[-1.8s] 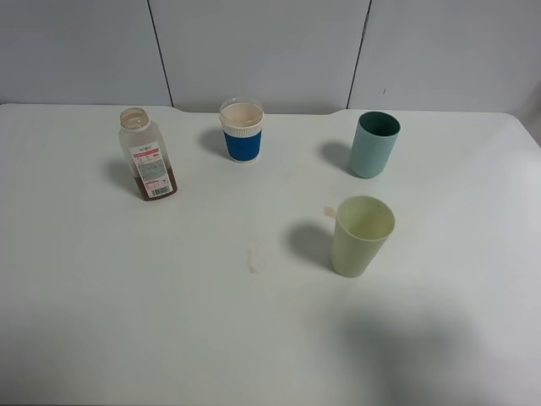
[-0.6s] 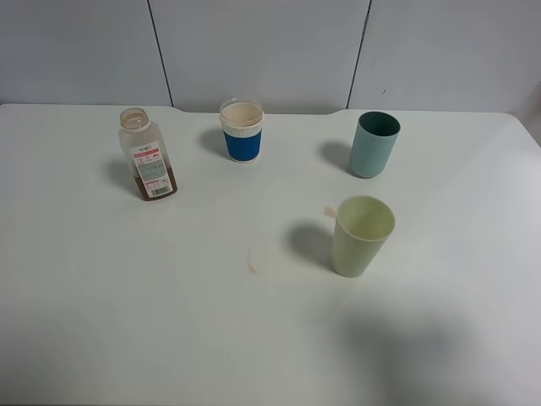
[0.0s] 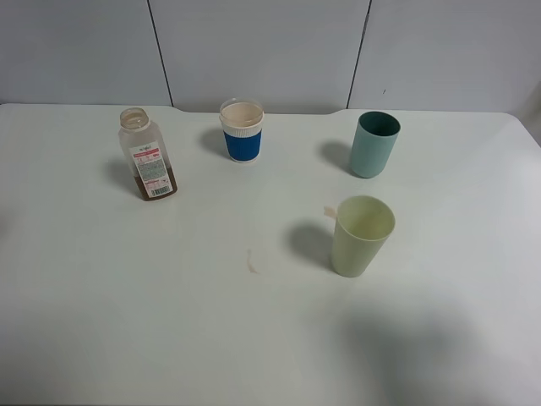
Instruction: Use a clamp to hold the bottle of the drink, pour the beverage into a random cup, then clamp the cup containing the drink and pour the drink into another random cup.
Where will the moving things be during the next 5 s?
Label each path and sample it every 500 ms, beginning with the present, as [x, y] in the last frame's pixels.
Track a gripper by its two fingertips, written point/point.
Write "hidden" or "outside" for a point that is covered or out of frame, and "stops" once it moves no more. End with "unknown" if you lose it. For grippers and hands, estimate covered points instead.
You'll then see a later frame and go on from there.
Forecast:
clear plastic drink bottle: [148, 156] [148, 156] [148, 156] [148, 156] [148, 156] [148, 156] [148, 156] [148, 156] [132, 153] [95, 149] [112, 156]
left gripper: outside [85, 199]/[71, 174] [106, 198]/[84, 171] [131, 191]/[96, 162] [141, 185]/[101, 153] [154, 187]/[118, 155] [168, 187]/[135, 156] [166, 179]/[141, 157] [147, 171]/[127, 157] [115, 165]/[89, 156] [128, 175]/[96, 165]

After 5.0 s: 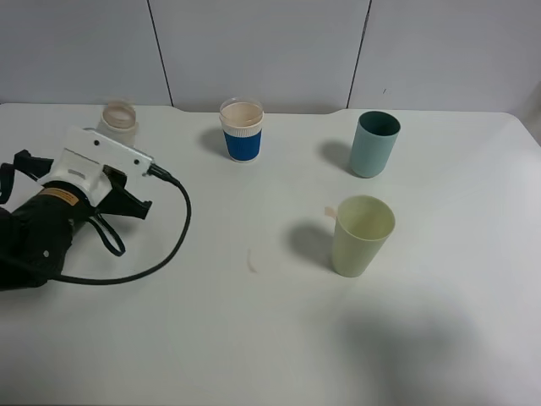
clear plastic drink bottle: [112, 156] [158, 149] [209, 138] [254, 128] [273, 125] [287, 133] [302, 145] [304, 140] [309, 136] [313, 133] [314, 132]
left gripper: [128, 175]/[96, 165] [167, 176]/[139, 142] [204, 167]/[186, 129] [238, 159]/[227, 116] [256, 154]/[247, 110] [270, 161]/[265, 116] [287, 171]/[291, 126] [287, 167]/[297, 121] [290, 161]/[305, 117] [292, 157]/[311, 115] [293, 156]/[314, 115]

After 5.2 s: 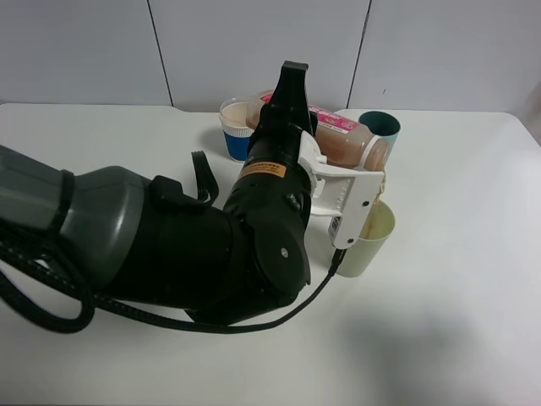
clear plastic drink bottle: [314, 132] [314, 132] [312, 134] [312, 134] [312, 133] [312, 133] [312, 133] [313, 131] [316, 130] [319, 126] [321, 121]
left gripper: [293, 156]/[314, 115] [293, 156]/[314, 115] [292, 158]/[311, 116] [292, 158]/[311, 116] [291, 157]/[314, 117] [290, 157]/[315, 118] [290, 156]/[317, 118] [291, 155]/[319, 117] [293, 153]/[321, 116] [295, 150]/[325, 114] [298, 144]/[330, 109]

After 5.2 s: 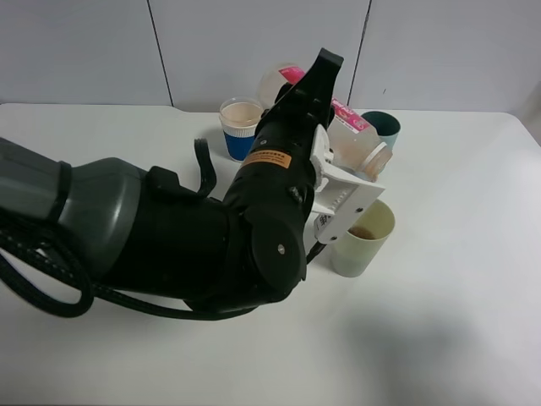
clear plastic drink bottle: [322, 119] [323, 116] [324, 112] [314, 107] [267, 99] [200, 87] [141, 90] [87, 118] [96, 151] [109, 160] [116, 168]
left gripper: [299, 142]/[331, 107] [299, 139]/[333, 104] [300, 136]/[334, 100] [295, 133]/[307, 89] [265, 130]/[242, 82] [217, 122]/[170, 90] [162, 123]/[117, 106] [111, 143]/[76, 131] [116, 170]/[87, 159] [128, 179]/[100, 167] [133, 185]/[107, 173]

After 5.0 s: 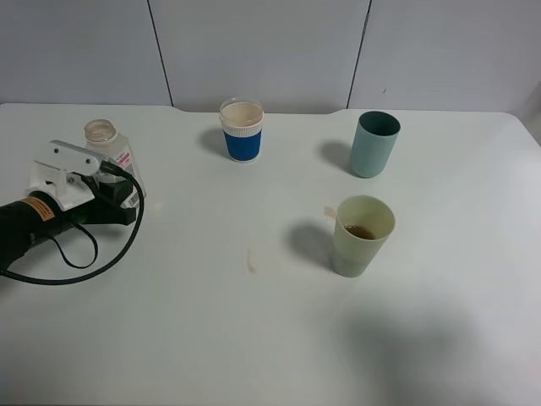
left gripper: [133, 185]/[107, 173] [140, 183]/[101, 168] [142, 179]/[90, 162] [80, 133]/[37, 115] [12, 58]/[0, 41] outside outside outside outside outside outside

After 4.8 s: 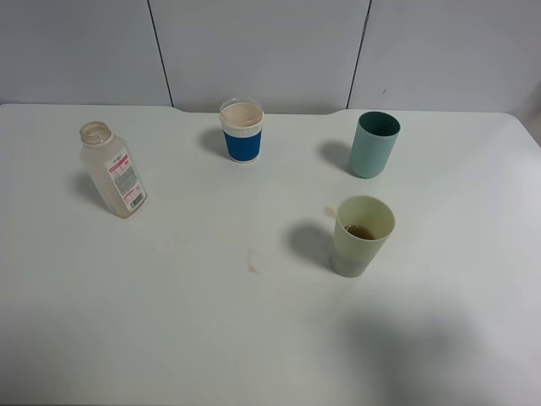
right gripper: outside outside outside outside outside outside outside outside outside [414, 136]/[490, 95] [353, 135]/[423, 84]

